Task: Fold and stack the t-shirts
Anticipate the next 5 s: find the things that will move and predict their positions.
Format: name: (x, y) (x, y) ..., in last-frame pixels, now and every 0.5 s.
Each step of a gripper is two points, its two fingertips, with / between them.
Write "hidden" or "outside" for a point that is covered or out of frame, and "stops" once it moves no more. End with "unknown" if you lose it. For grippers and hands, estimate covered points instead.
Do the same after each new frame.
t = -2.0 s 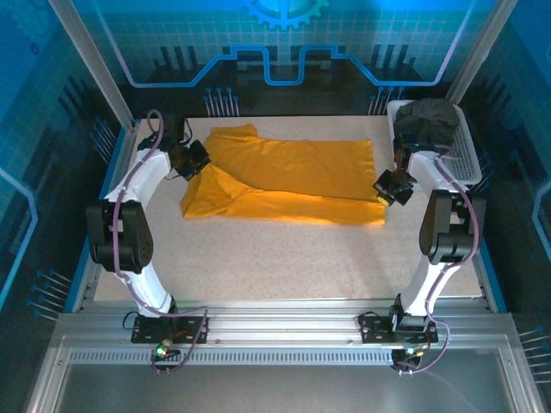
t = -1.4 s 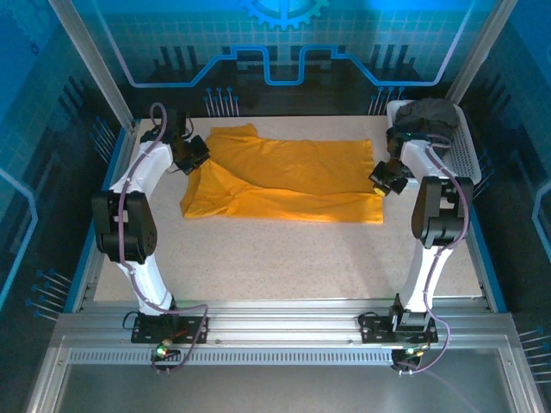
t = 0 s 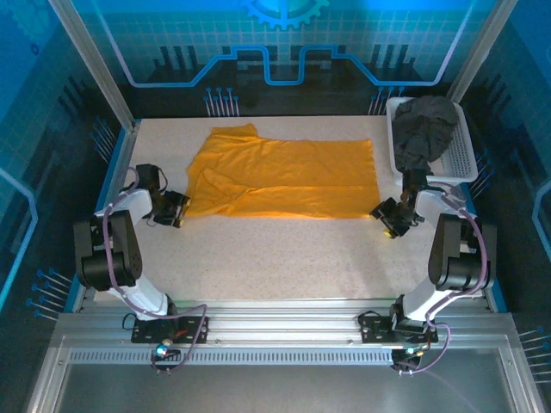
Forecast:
orange t-shirt: (281, 176) (281, 176) (272, 178) (266, 182) (261, 187) (257, 191) (262, 202) stops
robot's left gripper: (180, 217)/(186, 204) (183, 210)/(185, 206) (173, 208)/(173, 208) (159, 231)/(159, 230) (152, 238)/(157, 229) (172, 239)/(176, 233) (160, 245)/(164, 238) (164, 215)/(171, 205) (209, 230)/(217, 218) (213, 237)/(221, 227) (218, 209)/(219, 209)
robot's right gripper: (378, 217)/(387, 229) (379, 216)/(384, 223) (383, 214)/(383, 214) (378, 231)/(378, 231) (360, 213)/(365, 217) (351, 209)/(356, 211) (357, 233)/(363, 234) (344, 213)/(355, 215) (311, 204)/(325, 207) stops

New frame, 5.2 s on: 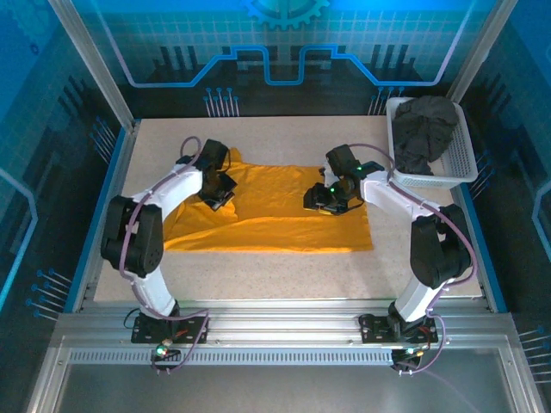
orange t-shirt: (263, 206) (263, 206) (263, 206) (263, 206) (263, 206) (261, 210) (259, 219) (257, 225) stops
robot's left gripper: (227, 196)/(227, 196) (240, 197)/(240, 197) (220, 192)/(231, 188) (160, 242)/(164, 234) (163, 240)/(166, 233) (157, 247)/(158, 243) (148, 265)/(149, 259) (171, 170)/(178, 161) (180, 169)/(189, 162) (188, 170)/(190, 169) (185, 167)/(186, 166)
robot's right gripper: (309, 203)/(322, 207) (310, 202)/(323, 207) (313, 203)/(326, 208) (330, 223)/(342, 228) (343, 229)/(355, 234) (341, 238)/(355, 240) (340, 254)/(355, 254) (327, 180)/(342, 185) (325, 177)/(339, 181) (323, 178)/(337, 182) (336, 173)/(351, 177)

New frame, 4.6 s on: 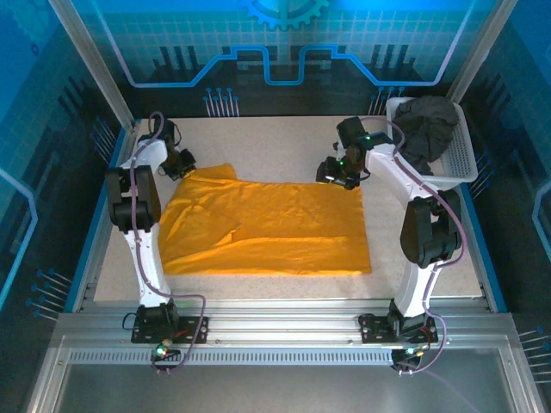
orange t-shirt: (257, 225) (257, 225) (257, 225) (257, 225) (258, 227) (259, 235) (261, 242) stops
robot's left gripper: (187, 170)/(189, 169) (185, 164)/(186, 163) (188, 159)/(189, 159) (192, 155)/(192, 155) (190, 154)/(190, 154) (185, 178)/(185, 178) (163, 232)/(163, 232) (162, 237)/(162, 237) (167, 241)/(167, 241) (168, 239)/(169, 239) (168, 238)/(176, 233)
robot's right gripper: (324, 178)/(338, 182) (340, 172)/(355, 176) (355, 175)/(369, 177) (355, 181)/(365, 182) (360, 181)/(360, 181) (357, 172)/(357, 172) (366, 204)/(366, 204) (369, 212)/(369, 212) (372, 221)/(372, 221) (369, 223)/(379, 223) (368, 221)/(377, 222)

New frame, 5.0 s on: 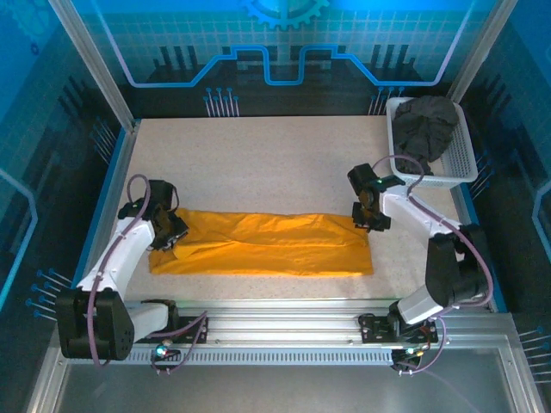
orange t-shirt: (262, 244) (262, 244) (262, 244) (263, 243) (264, 242) (264, 242) (263, 233) (262, 220) stops
robot's left gripper: (168, 238)/(176, 232) (171, 216)/(180, 209) (196, 222)/(203, 217) (199, 235)/(205, 230) (174, 220)/(184, 212) (163, 217)/(172, 210) (161, 202)/(161, 202) (154, 193)/(160, 188) (186, 201)/(196, 196) (202, 215)/(214, 210) (207, 218)/(218, 214)
robot's right gripper: (368, 220)/(377, 222) (366, 222)/(374, 226) (367, 222)/(369, 223) (371, 204)/(371, 204) (372, 209)/(383, 213) (354, 215)/(363, 218) (353, 214)/(363, 216) (346, 193)/(358, 195) (305, 183)/(320, 186) (297, 193)/(312, 197) (298, 195)/(312, 198)

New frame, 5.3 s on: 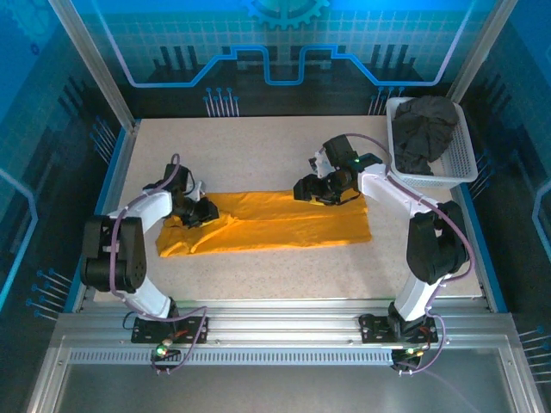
robot's left gripper: (211, 217)/(216, 216) (217, 220)/(223, 218) (211, 213)/(224, 209) (225, 231)/(233, 228) (229, 229)/(239, 223) (191, 221)/(201, 213) (204, 256)/(212, 250) (187, 244)/(199, 234) (190, 267)/(199, 258) (189, 261)/(189, 260) (190, 254)/(197, 245)
robot's right gripper: (297, 195)/(311, 198) (296, 194)/(310, 197) (297, 198)/(311, 202) (297, 200)/(312, 203) (300, 204)/(314, 207) (300, 205)/(314, 209) (298, 202)/(311, 207) (296, 200)/(309, 205) (292, 202)/(304, 207) stops

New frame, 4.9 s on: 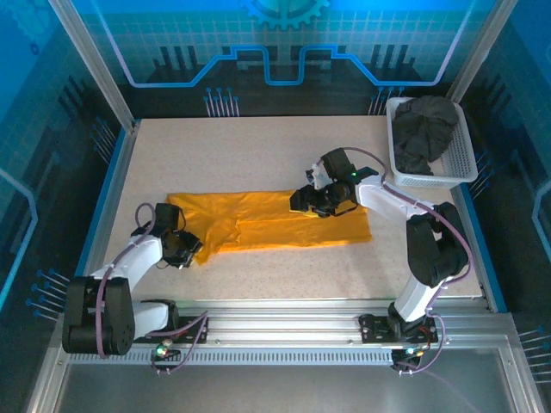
orange t-shirt: (263, 222) (263, 222) (263, 222) (263, 222) (263, 222) (263, 221) (263, 221) (263, 221) (267, 216) (271, 212) (285, 207)
robot's left gripper: (191, 254)/(197, 247) (176, 229)/(183, 222) (180, 230)/(186, 225) (181, 224)/(182, 224) (174, 218)/(175, 218) (169, 207)/(169, 207) (162, 207)/(163, 206) (192, 221)/(192, 220) (189, 203)/(190, 203) (204, 170)/(205, 169) (278, 129)/(280, 125)
robot's right gripper: (292, 205)/(305, 210) (292, 205)/(305, 209) (292, 205)/(304, 209) (291, 204)/(303, 208) (291, 203)/(303, 208) (291, 204)/(304, 208) (292, 203)/(305, 208) (315, 196)/(327, 201) (337, 195)/(349, 197) (339, 231)/(351, 230) (304, 254)/(316, 257)

